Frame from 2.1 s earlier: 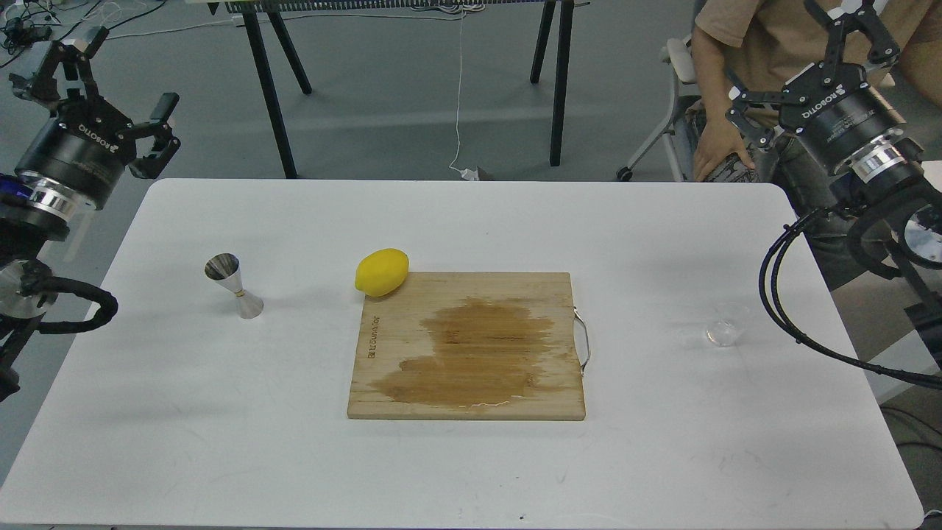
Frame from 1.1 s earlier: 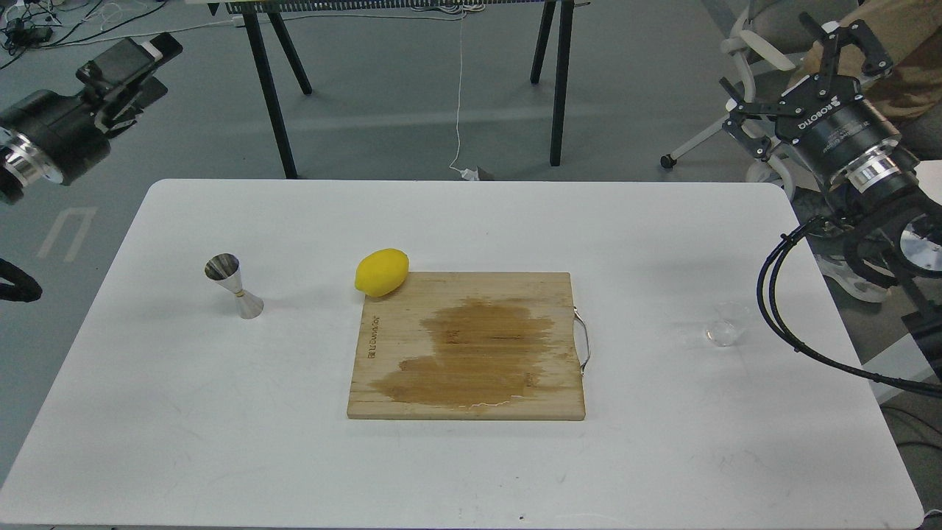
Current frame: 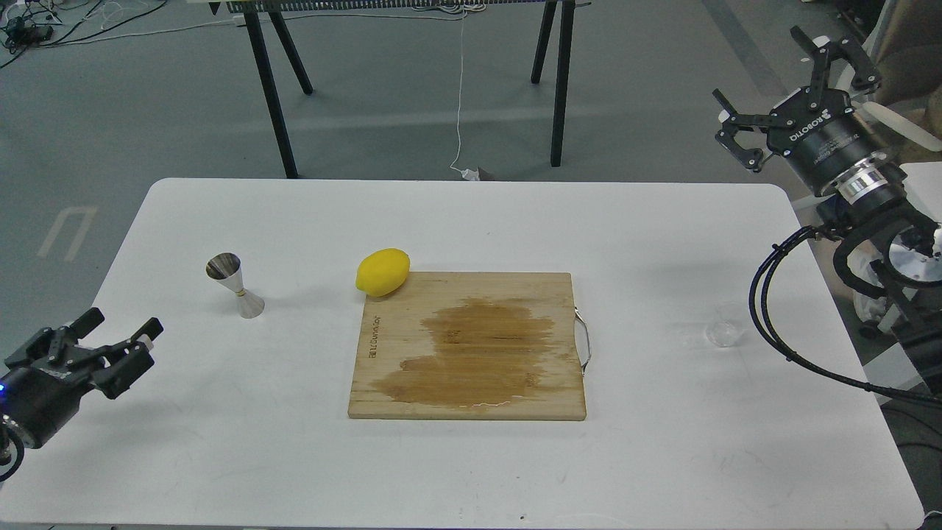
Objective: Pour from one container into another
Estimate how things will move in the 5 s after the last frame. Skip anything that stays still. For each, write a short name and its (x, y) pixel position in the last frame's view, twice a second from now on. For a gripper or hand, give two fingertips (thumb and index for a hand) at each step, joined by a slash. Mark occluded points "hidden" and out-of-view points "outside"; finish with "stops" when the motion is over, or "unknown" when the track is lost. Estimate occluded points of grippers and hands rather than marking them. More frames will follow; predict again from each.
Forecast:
steel jigger: (234, 286) (234, 286) (234, 286) (236, 285) (242, 284) (254, 284) (265, 285) (271, 285) (274, 269) (399, 244) (509, 243)
robot's left gripper: (144, 324)/(86, 313) (219, 333)/(166, 326) (246, 312)/(195, 307) (258, 294)/(207, 289) (275, 292)/(225, 288) (291, 284)/(241, 281) (299, 285)/(259, 283) (285, 288)/(266, 287) (276, 270)/(276, 270) (424, 89)/(422, 88) (512, 283)/(511, 282)
robot's right gripper: (790, 40)/(719, 95) (794, 42)/(722, 97) (798, 38)/(725, 93) (800, 38)/(727, 92) (803, 40)/(730, 95) (810, 40)/(736, 94) (811, 42)/(737, 96) (811, 42)/(737, 96) (811, 45)/(737, 99) (817, 45)/(742, 98) (828, 42)/(752, 95)

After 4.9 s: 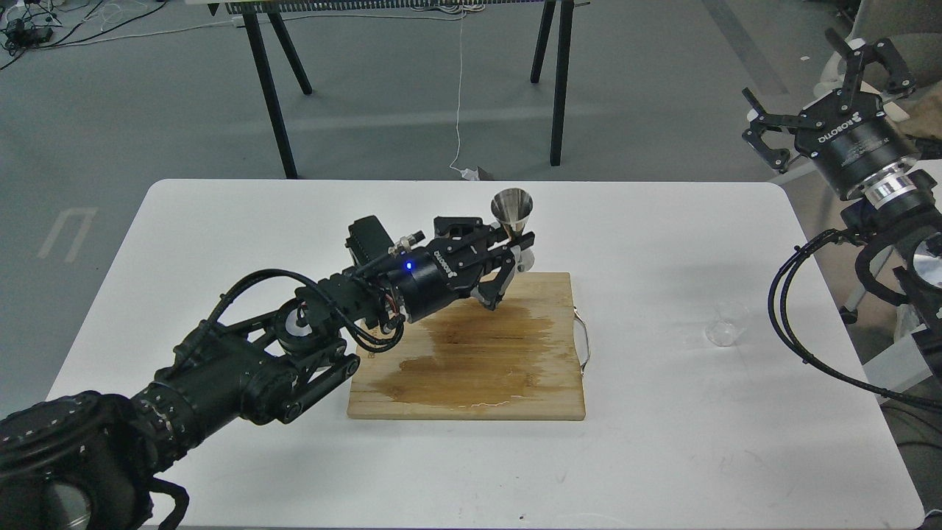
steel jigger: (514, 228) (486, 318) (480, 322) (477, 339) stops
robot's left gripper: (516, 255)/(515, 253) (491, 321)/(487, 317) (487, 330)/(477, 318) (491, 355)/(461, 321) (490, 368)/(456, 329) (463, 365)/(429, 328) (335, 266)/(297, 250) (222, 184)/(200, 213) (159, 108)/(161, 154) (177, 149)/(178, 193) (185, 156)/(186, 200)
robot's right gripper: (826, 40)/(750, 93) (831, 107)/(761, 153) (834, 106)/(764, 152) (838, 102)/(767, 149) (844, 98)/(771, 145) (847, 96)/(773, 142) (863, 84)/(786, 131) (716, 19)/(666, 92) (864, 108)/(787, 129) (889, 343)/(818, 340) (809, 371)/(746, 378)

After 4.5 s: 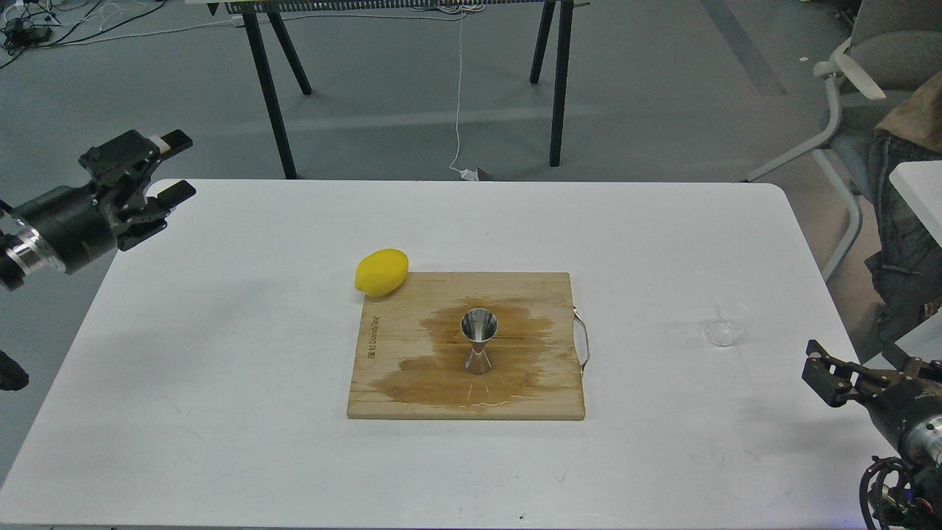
small clear glass cup: (724, 325) (724, 325) (724, 325) (724, 325) (724, 325) (724, 325) (727, 324) (718, 288) (573, 151) (497, 232) (493, 264)
human hand on the left: outside outside outside outside outside (930, 109)/(920, 121) (867, 118)/(858, 128) (858, 147)/(854, 155) (888, 166)/(881, 176) (879, 173)/(873, 182) (877, 172)/(871, 181)
human hand on the right: outside outside outside outside outside (927, 116)/(930, 127) (871, 132)/(868, 141) (864, 150)/(861, 162) (904, 157)/(901, 168) (888, 170)/(886, 181) (883, 171)/(882, 183)
robot's left gripper: (180, 149)/(180, 193) (185, 158)/(185, 201) (187, 163)/(187, 207) (187, 168)/(187, 211) (185, 166)/(185, 210) (182, 168)/(183, 212) (184, 171)/(186, 215) (187, 172)/(189, 216) (194, 179)/(195, 223) (194, 187)/(194, 230) (196, 189)/(197, 233)
robot's right gripper: (884, 352)/(814, 349) (806, 371)/(743, 378) (774, 356)/(715, 368) (768, 333)/(711, 345) (761, 317)/(704, 328) (748, 312)/(710, 320) (742, 312)/(711, 318) (727, 266)/(698, 274) (573, 125)/(552, 154) (486, 217)/(482, 253) (475, 242)/(485, 273)

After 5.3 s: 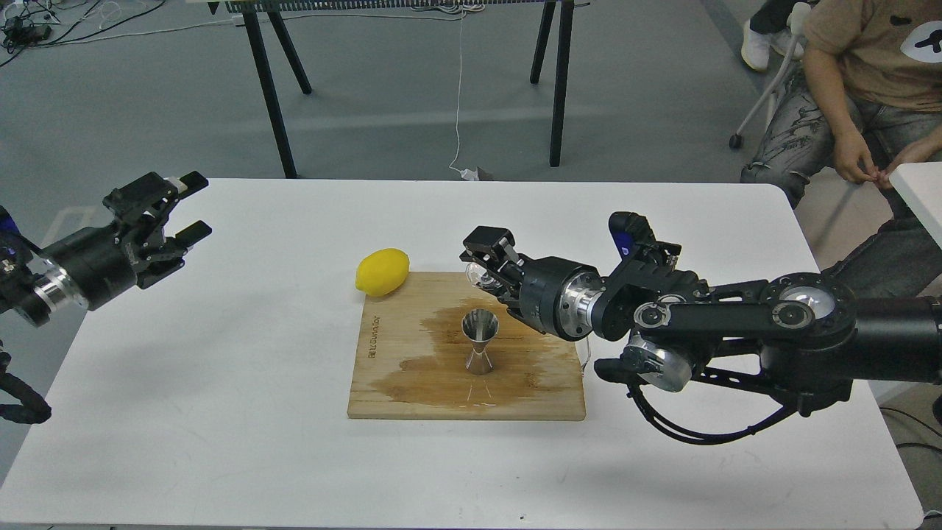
small clear glass cup: (489, 269) (489, 271) (486, 273) (484, 275) (486, 277) (504, 213) (658, 165) (757, 213) (747, 285) (734, 314) (726, 318)
human hand on the left: (876, 171)/(870, 181) (877, 171)/(871, 181) (875, 171)/(869, 182) (872, 172)/(866, 182) (877, 171)/(871, 181) (881, 167)/(875, 177) (886, 157)/(880, 167) (893, 153)/(884, 162) (887, 157)/(878, 167) (879, 157)/(870, 168) (870, 163)/(859, 172)
robot's right gripper: (468, 254)/(484, 281) (467, 272)/(488, 292) (465, 283)/(488, 296) (461, 282)/(484, 293) (464, 290)/(488, 298) (476, 212)/(490, 239) (669, 106)/(637, 125) (782, 247)/(750, 247) (761, 299)/(732, 299) (743, 309)/(711, 309) (750, 303)/(696, 304)

